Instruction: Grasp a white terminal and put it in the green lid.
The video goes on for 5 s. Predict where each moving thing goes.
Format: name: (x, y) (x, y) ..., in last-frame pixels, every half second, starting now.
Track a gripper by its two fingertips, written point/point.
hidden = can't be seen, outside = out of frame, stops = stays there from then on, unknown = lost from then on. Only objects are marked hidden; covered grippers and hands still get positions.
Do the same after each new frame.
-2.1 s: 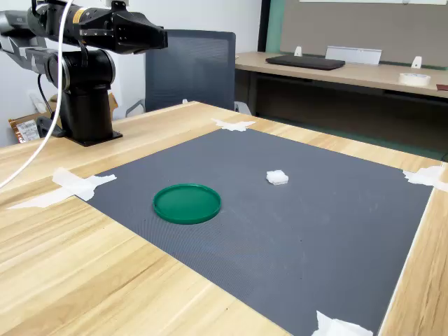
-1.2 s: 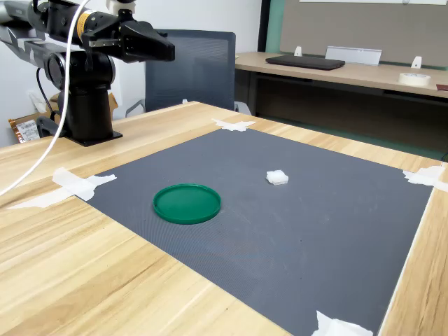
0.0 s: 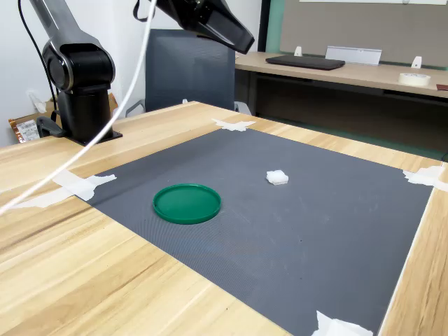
gripper: (247, 52)/(247, 52) (264, 78)/(264, 78) (264, 98)/(264, 98) (287, 104)/(287, 104) (285, 119)/(285, 119) (281, 137)/(281, 137) (279, 143)/(279, 143) (270, 140)/(271, 141) (264, 135)/(288, 145) (262, 138)/(286, 151) (261, 155)/(283, 171)

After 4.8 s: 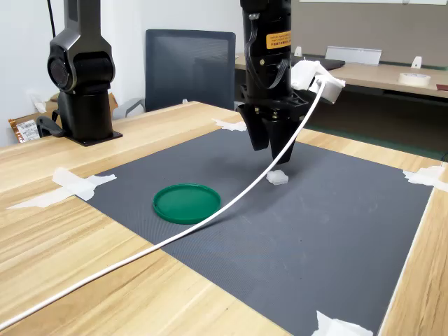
white terminal block: (277, 177) (277, 177) (278, 176) (281, 173) (285, 151) (263, 129) (226, 136) (189, 157) (180, 178) (180, 195) (181, 198)
gripper: (260, 147)/(282, 162) (258, 164)/(282, 181) (260, 171)/(283, 189) (272, 176)/(283, 184) (277, 157)/(288, 163) (272, 119)/(283, 122) (215, 135)/(219, 139) (175, 154)/(177, 161) (174, 177)/(176, 187) (178, 182)/(181, 202) (236, 116)/(235, 118)

